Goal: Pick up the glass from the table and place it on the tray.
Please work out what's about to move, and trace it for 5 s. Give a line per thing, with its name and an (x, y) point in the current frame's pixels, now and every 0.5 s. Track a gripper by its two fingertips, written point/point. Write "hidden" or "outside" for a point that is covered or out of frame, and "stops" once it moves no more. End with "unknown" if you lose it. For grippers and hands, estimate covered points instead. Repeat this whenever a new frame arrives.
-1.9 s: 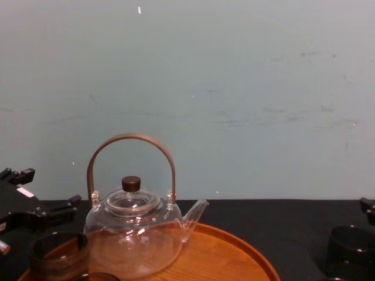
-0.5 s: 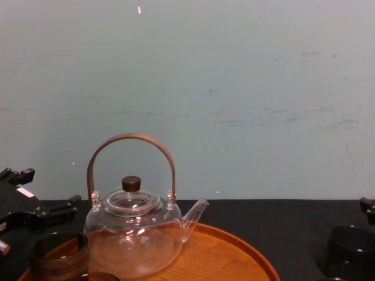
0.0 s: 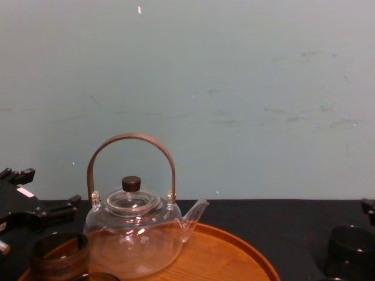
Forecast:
right gripper: (363, 204)/(374, 180) (373, 209)/(374, 184) outside outside outside outside outside outside outside (334, 280)/(350, 280) (325, 280)/(343, 280)

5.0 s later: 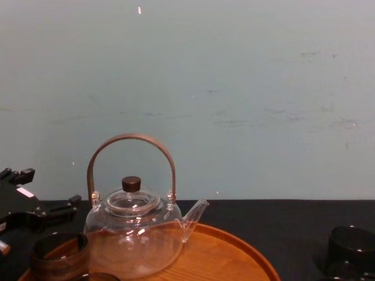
brown tinted glass: (336, 280) (336, 279) (336, 279) (340, 274) (330, 253) (272, 246) (227, 250) (205, 259) (198, 266) (194, 272) (193, 276)
right gripper: (325, 280)/(343, 280) (324, 280)/(342, 280) (324, 280)/(342, 280) (321, 280)/(340, 277) (308, 271)/(329, 234) (251, 263)/(272, 222) (205, 274)/(228, 228) (182, 280)/(206, 245) (176, 280)/(200, 260) (174, 280)/(197, 272) (174, 280)/(198, 279)

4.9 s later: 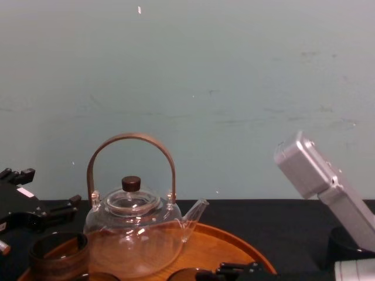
right gripper: (174, 280)/(197, 279) (175, 280)/(198, 280) (175, 280)/(199, 280) (182, 280)/(206, 279) (216, 280)/(239, 279) (265, 279)/(286, 261) (312, 272)/(330, 232) (349, 252)/(367, 217) (356, 255)/(374, 220) (355, 261)/(374, 225) (352, 266)/(373, 229)

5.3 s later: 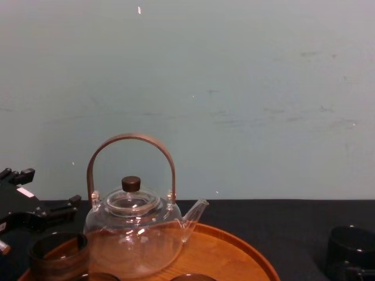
dark smoky glass: (351, 254) (350, 254) (349, 253) (349, 253) (350, 253) (349, 241) (348, 225) (320, 207) (264, 210) (227, 226) (213, 245)
right gripper: (347, 274)/(370, 235) (339, 266)/(366, 233) (333, 260)/(363, 232) (327, 254)/(359, 231) (326, 252)/(359, 235) (326, 239)/(358, 222) (326, 221)/(357, 205) (298, 204)/(331, 187) (241, 207)/(275, 188) (203, 225)/(237, 203) (190, 247)/(221, 222)

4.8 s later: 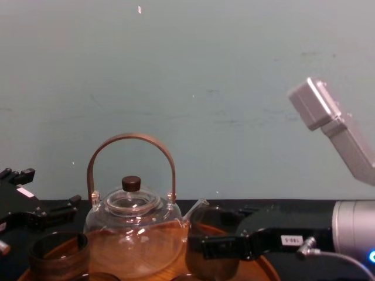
dark smoky glass: (213, 242) (213, 249) (214, 252) (218, 251) (221, 253) (222, 255) stops
right gripper: (190, 244)/(222, 219) (189, 253)/(221, 227) (190, 255)/(222, 231) (194, 254)/(226, 230) (197, 256)/(229, 233) (198, 258)/(229, 235) (198, 263)/(231, 238) (201, 262)/(235, 237) (222, 262)/(253, 236) (258, 256)/(289, 230) (291, 237)/(320, 213)

